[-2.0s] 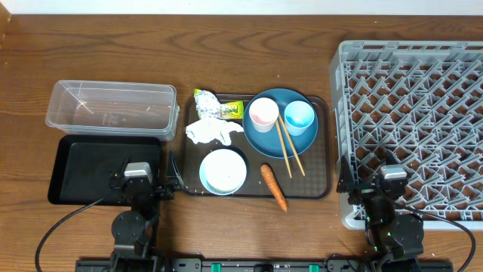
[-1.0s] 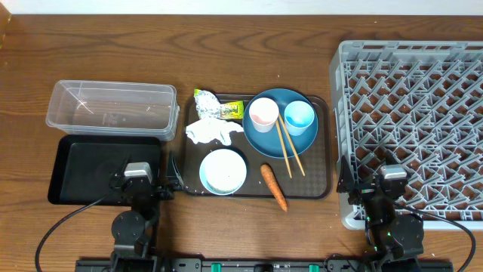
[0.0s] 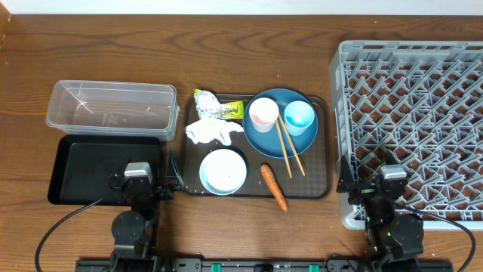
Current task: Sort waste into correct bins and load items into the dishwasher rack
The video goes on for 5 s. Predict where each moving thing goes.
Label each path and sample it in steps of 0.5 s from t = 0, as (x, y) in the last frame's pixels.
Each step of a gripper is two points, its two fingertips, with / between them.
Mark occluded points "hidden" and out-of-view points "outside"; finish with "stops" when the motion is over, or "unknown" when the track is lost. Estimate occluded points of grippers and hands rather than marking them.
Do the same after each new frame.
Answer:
robot's left gripper: (131, 155)/(171, 153) (131, 155)/(171, 153) (141, 142)/(183, 149) (128, 142)/(177, 160) (145, 103)/(193, 130) (176, 106)/(213, 119) (173, 145)/(210, 147) (159, 130)/(196, 117) (193, 120)/(218, 112) (198, 126)/(220, 121) (209, 134)/(210, 134)

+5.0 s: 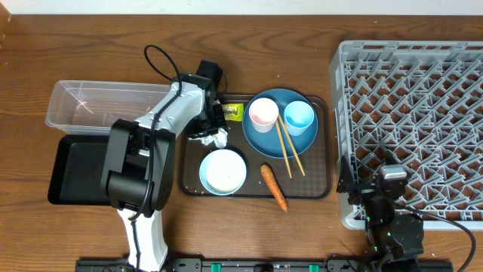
crumpled white napkin: (211, 134) (199, 97) (177, 103) (155, 110) (141, 113) stops
robot's left gripper: (209, 134)/(210, 134) (187, 89)/(188, 88) (128, 85)/(129, 84) (123, 102)/(125, 101) (116, 102)/(134, 90) (145, 89)/(177, 70) (192, 103)/(216, 87) (202, 121)/(221, 104) (209, 127)/(228, 112) (212, 126)/(226, 115) (214, 123)/(222, 117)

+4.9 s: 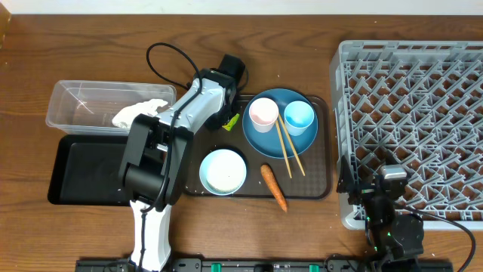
yellow foil snack wrapper: (222, 113) (220, 112) (220, 112) (213, 109) (192, 100) (170, 90) (134, 97) (107, 106) (103, 109) (100, 111) (100, 112)
robot's left gripper: (214, 123)/(222, 117) (209, 119)/(223, 112) (205, 114)/(225, 102) (212, 118)/(220, 114) (218, 116)/(219, 115) (169, 88)/(170, 87) (107, 98)/(108, 96) (98, 114)/(112, 94) (100, 123)/(118, 96) (139, 172)/(153, 159) (177, 177)/(188, 171)

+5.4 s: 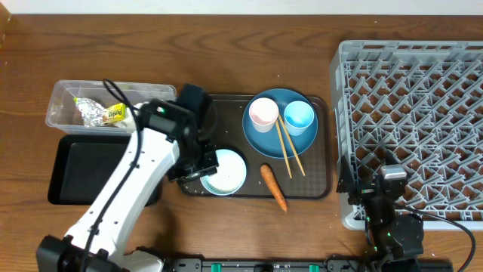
light blue bowl: (223, 172) (223, 172) (223, 172) (223, 172) (223, 172) (223, 172) (223, 172) (224, 172) (215, 164) (203, 155) (191, 145)
white rice: (224, 172) (224, 172) (224, 172) (224, 172) (224, 172) (224, 172) (224, 172) (225, 172) (215, 164) (203, 155) (191, 146)
robot's left gripper: (197, 178)/(211, 174) (193, 176)/(203, 173) (193, 175)/(205, 172) (194, 177)/(206, 174) (195, 176)/(207, 174) (198, 177)/(208, 175) (200, 178)/(206, 177) (203, 178)/(204, 178) (202, 180)/(203, 180) (198, 165)/(199, 165) (165, 153)/(166, 153)

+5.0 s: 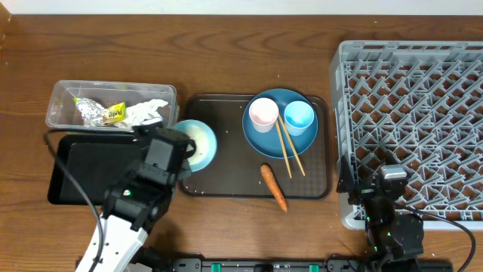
light blue bowl: (191, 145) (150, 148) (110, 152) (89, 150) (88, 155) (93, 157) (127, 150) (180, 155) (211, 163) (211, 165) (212, 167)
white rice: (191, 146) (152, 149) (114, 152) (93, 150) (91, 155) (96, 158) (134, 151) (183, 155) (214, 163) (214, 165) (214, 168)
robot's left gripper: (165, 153)/(166, 153) (130, 162)/(131, 161) (91, 173)/(91, 172) (69, 168)/(70, 167) (67, 173)/(67, 172) (74, 182)/(74, 181) (115, 170)/(115, 169) (163, 167)/(164, 166) (193, 167)/(194, 167) (190, 175)/(195, 174) (184, 154)/(205, 149)

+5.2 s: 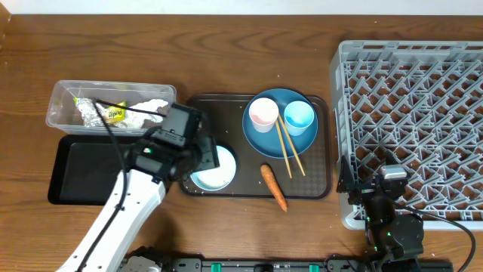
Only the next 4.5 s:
light blue bowl: (212, 168) (212, 168) (212, 168) (212, 168) (209, 166) (182, 161) (139, 162) (122, 158) (111, 152) (101, 147)
white rice: (214, 168) (214, 168) (214, 168) (213, 168) (211, 167) (183, 161) (141, 164) (125, 169) (116, 174) (107, 180)
robot's left gripper: (196, 157)/(218, 154) (226, 166)/(247, 169) (228, 173)/(242, 175) (233, 173)/(239, 173) (233, 171)/(234, 171) (205, 156)/(206, 156) (155, 150)/(156, 150) (122, 140)/(123, 140) (98, 142)/(98, 142) (94, 142)/(94, 141)

